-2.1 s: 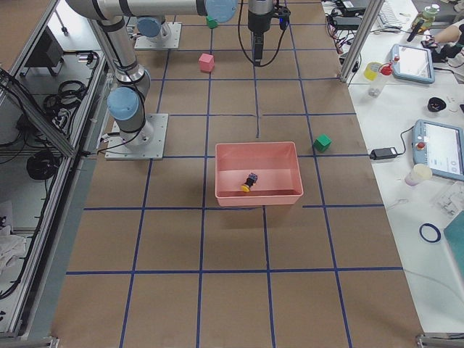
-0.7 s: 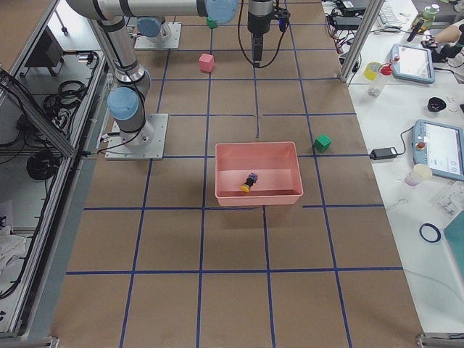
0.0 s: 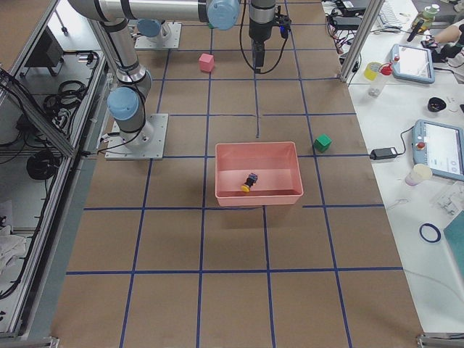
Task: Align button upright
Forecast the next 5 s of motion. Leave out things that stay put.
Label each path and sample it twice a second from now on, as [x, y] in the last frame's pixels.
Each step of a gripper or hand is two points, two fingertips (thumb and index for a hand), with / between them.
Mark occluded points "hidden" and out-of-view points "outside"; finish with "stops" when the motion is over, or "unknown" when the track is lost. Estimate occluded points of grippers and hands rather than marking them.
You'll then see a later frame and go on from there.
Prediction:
green drink bottle: [425, 18] [425, 18] [425, 18] [425, 18] [425, 18] [424, 19] [434, 17] [454, 12] hidden hidden hidden
human hand: [432, 39]/[428, 41] [432, 39]/[428, 41] [433, 38]/[429, 40] [440, 29]/[438, 33] [429, 17]/[420, 13] [429, 17]/[419, 13] [439, 16]/[430, 12] [457, 12]/[450, 7] outside outside outside
robot's right gripper: [257, 61]/[260, 76] [260, 85]/[270, 101] [258, 119]/[273, 134] [260, 144]/[276, 158] [260, 156]/[278, 169] [259, 165]/[277, 177] [250, 171]/[268, 183] [248, 175]/[265, 187] [246, 176]/[263, 188] [248, 182]/[256, 188] [250, 181]/[258, 187]

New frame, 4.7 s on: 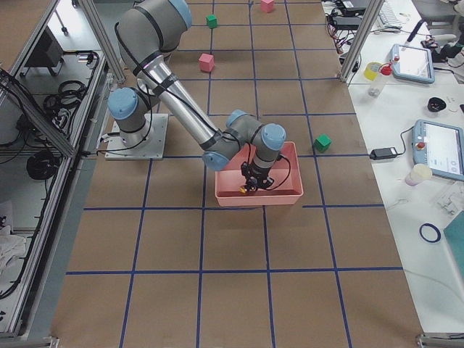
yellow-capped black push button: [248, 187] [251, 182] [259, 166] [268, 148] [273, 118] [278, 89] [276, 83] [275, 76] [273, 72] stops
green drink bottle: hidden hidden hidden [434, 12] [426, 12] [418, 12] stops
human hand: outside outside outside [439, 15]/[429, 11] [433, 12]/[423, 8] [426, 10]/[416, 5] [427, 12]/[419, 11] [428, 13]/[421, 16] [428, 15]/[423, 20] stops
robot's right gripper: [248, 182]/[256, 188] [250, 177]/[259, 184] [257, 168]/[266, 174] [270, 143]/[279, 149] [278, 105]/[284, 112] [282, 84]/[285, 91] [278, 74]/[282, 81] [276, 68]/[280, 75] [274, 68]/[278, 75] stops

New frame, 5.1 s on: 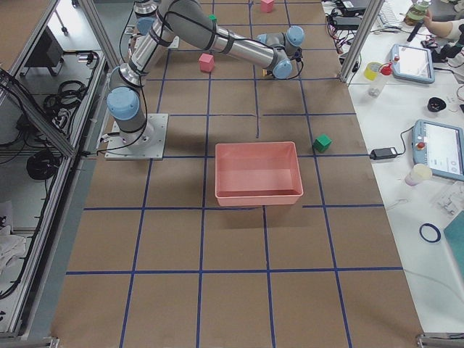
robot's left gripper: outside outside outside outside [252, 7]/[251, 17] [254, 26]/[253, 36] [255, 41]/[254, 51] [256, 54]/[255, 63] [258, 65]/[258, 73] [264, 68]/[264, 76] [265, 69]/[265, 77]
robot's right gripper: [272, 68]/[275, 76] [272, 61]/[278, 76] [273, 60]/[281, 73] [270, 64]/[276, 77] [268, 63]/[272, 79] [268, 59]/[271, 75] [267, 56]/[270, 71] [264, 51]/[268, 65] stops

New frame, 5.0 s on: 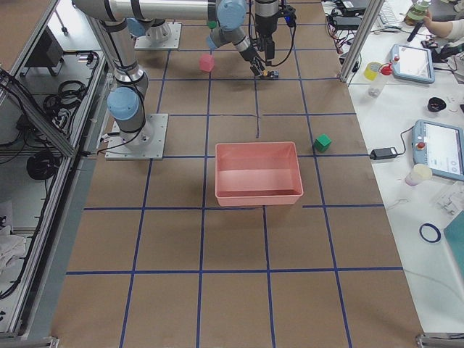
yellow-capped black push button: [270, 74] [271, 71] [271, 67] [270, 64] [262, 62] [258, 63] [257, 65] [256, 68] stops
robot's left gripper: [265, 69]/[264, 77] [266, 71]/[265, 77] [268, 69]/[267, 73] [269, 61]/[268, 65] [261, 54]/[261, 59] [249, 58]/[250, 61] [253, 60]/[254, 64] [256, 62]/[258, 66] [253, 64]/[255, 67] [253, 64]/[256, 67] [253, 58]/[259, 65]
robot's right gripper: [264, 51]/[269, 65] [265, 51]/[269, 65] [265, 51]/[269, 64] [265, 52]/[269, 66] [264, 51]/[268, 65] [265, 50]/[269, 64] [265, 51]/[269, 65] [265, 51]/[269, 65] [266, 50]/[270, 64] [258, 51]/[262, 66] [254, 52]/[257, 66]

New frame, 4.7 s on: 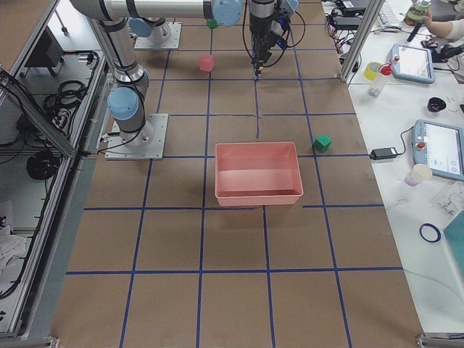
robot's left gripper: [253, 62]/[257, 67] [254, 50]/[259, 57] [247, 21]/[248, 28] outside outside stops
robot's right gripper: [255, 52]/[258, 66] [253, 52]/[257, 66] [252, 51]/[255, 66] [250, 48]/[250, 63] stops

